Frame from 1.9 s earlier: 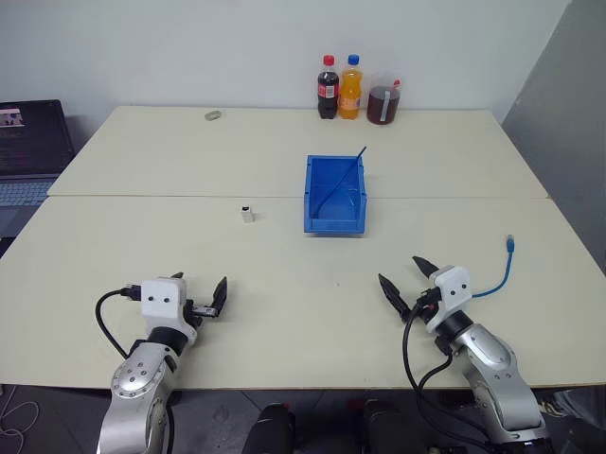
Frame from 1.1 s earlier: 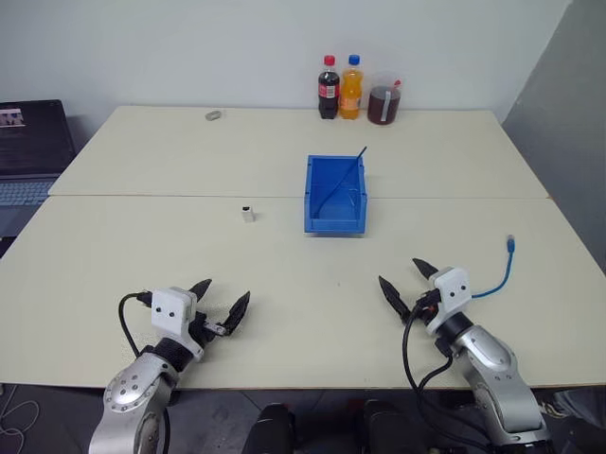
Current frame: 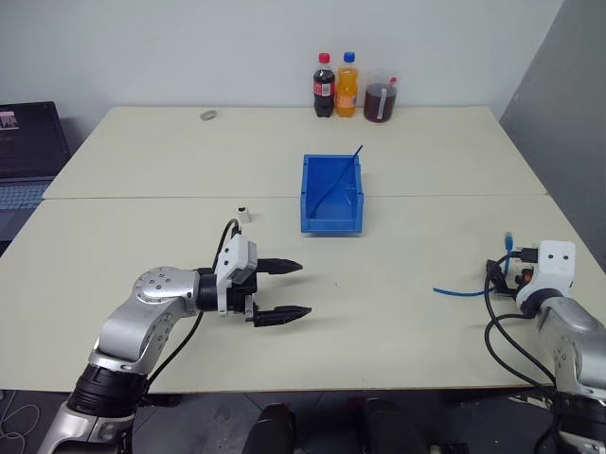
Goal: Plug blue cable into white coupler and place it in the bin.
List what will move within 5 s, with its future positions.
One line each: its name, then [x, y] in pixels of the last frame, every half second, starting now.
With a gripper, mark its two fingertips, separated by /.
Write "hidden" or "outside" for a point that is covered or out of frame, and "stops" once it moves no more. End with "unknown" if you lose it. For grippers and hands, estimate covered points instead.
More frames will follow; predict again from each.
blue ethernet cable: [488, 285] [488, 285] [511, 283] [408, 294] [366, 301] [358, 299] [358, 299] [359, 298] [370, 265] [390, 232] [396, 225]
left gripper: [303, 267]/[312, 309] [305, 265]/[313, 307] [304, 262]/[314, 304] [263, 292]/[272, 332] [251, 298]/[261, 337] [268, 283]/[279, 321] [287, 288]/[294, 312] [295, 296]/[299, 308] [305, 279]/[308, 285] [315, 261]/[317, 267] [316, 258]/[318, 264]
right gripper: [489, 260]/[528, 255] [498, 256]/[511, 253] [486, 244]/[490, 240] [359, 274]/[360, 271] [319, 300]/[316, 281] [337, 311]/[338, 271] [338, 308]/[347, 269] [341, 304]/[353, 267] [340, 313]/[354, 279] [322, 278]/[340, 259] [312, 266]/[325, 251]

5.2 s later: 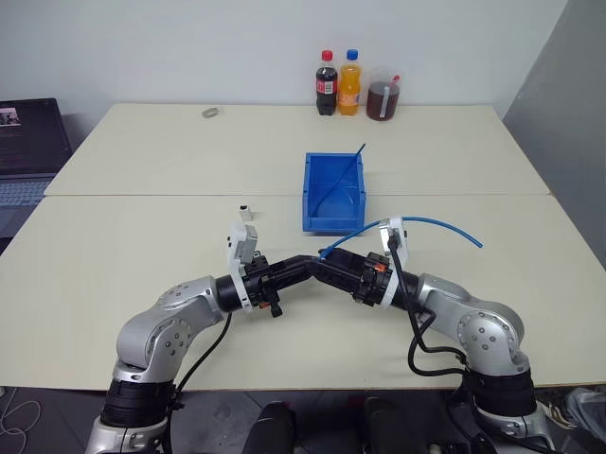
blue ethernet cable: [398, 224] [401, 223] [401, 222] [401, 226] [408, 232] [414, 238] [414, 238] [414, 240] [415, 242] [421, 255] [434, 281]
white coupler: [247, 214] [247, 214] [247, 214] [247, 214] [247, 214] [247, 214] [247, 214] [247, 214] [247, 214] [258, 236] [296, 288]
left gripper: [316, 257]/[318, 264] [318, 260]/[320, 267] [318, 263]/[322, 271] [288, 256]/[304, 267] [252, 237]/[278, 244] [216, 219]/[252, 221] [226, 216]/[260, 218] [236, 215]/[262, 217] [241, 212]/[256, 212] [261, 232]/[272, 237] [308, 286]/[311, 299]
right gripper: [309, 265]/[319, 251] [312, 262]/[318, 254] [313, 263]/[316, 257] [313, 267]/[316, 261] [318, 266]/[322, 260] [324, 266]/[328, 259] [324, 265]/[328, 258] [325, 266]/[329, 259] [327, 268]/[330, 261] [335, 276]/[339, 270] [344, 290]/[347, 282]

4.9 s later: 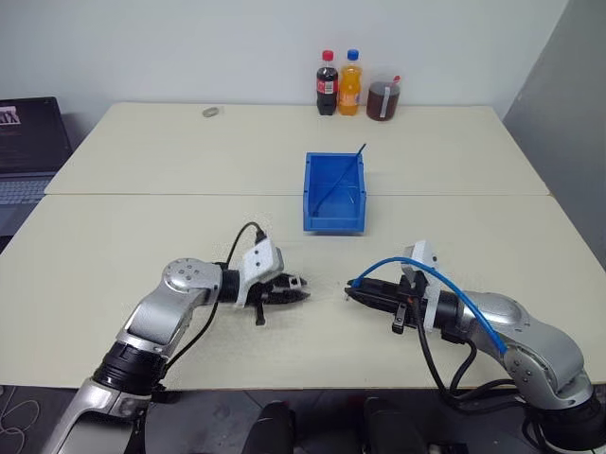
blue ethernet cable: [435, 280] [432, 287] [396, 281] [359, 303] [352, 305] [350, 312] [347, 315] [342, 321] [343, 321] [344, 324] [350, 282]
white coupler: [294, 285] [301, 304] [301, 309] [301, 309] [302, 307] [301, 307] [301, 308] [301, 309] [303, 312] [305, 315] [315, 288]
left gripper: [307, 282]/[311, 295] [313, 303]/[313, 316] [314, 309]/[313, 323] [313, 308]/[313, 322] [314, 306]/[314, 320] [313, 306]/[313, 320] [313, 306]/[313, 320] [313, 307]/[313, 321] [312, 305]/[313, 324] [310, 301]/[311, 328] [303, 275]/[309, 308]
right gripper: [344, 289]/[347, 282] [344, 290]/[347, 283] [315, 280]/[318, 271] [297, 298]/[299, 288] [295, 298]/[297, 290] [295, 302]/[297, 293] [294, 304]/[296, 295] [295, 305]/[297, 297] [298, 307]/[300, 298] [301, 309]/[303, 301] [311, 277]/[312, 270]

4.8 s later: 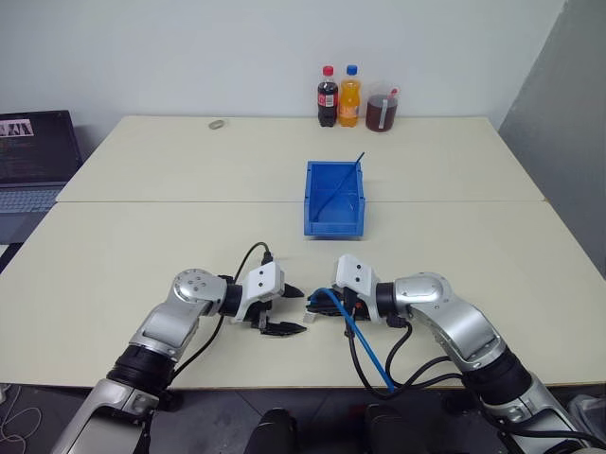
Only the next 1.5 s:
blue ethernet cable: [347, 322] [353, 224] [340, 147] [318, 169]
white coupler: [310, 315] [323, 247] [343, 205] [331, 211]
left gripper: [305, 295]/[307, 329] [300, 245]/[313, 277] [297, 204]/[319, 236] [268, 202]/[295, 228]
right gripper: [306, 306]/[308, 299] [318, 233]/[318, 227] [329, 179]/[329, 174] [366, 206]/[376, 184]

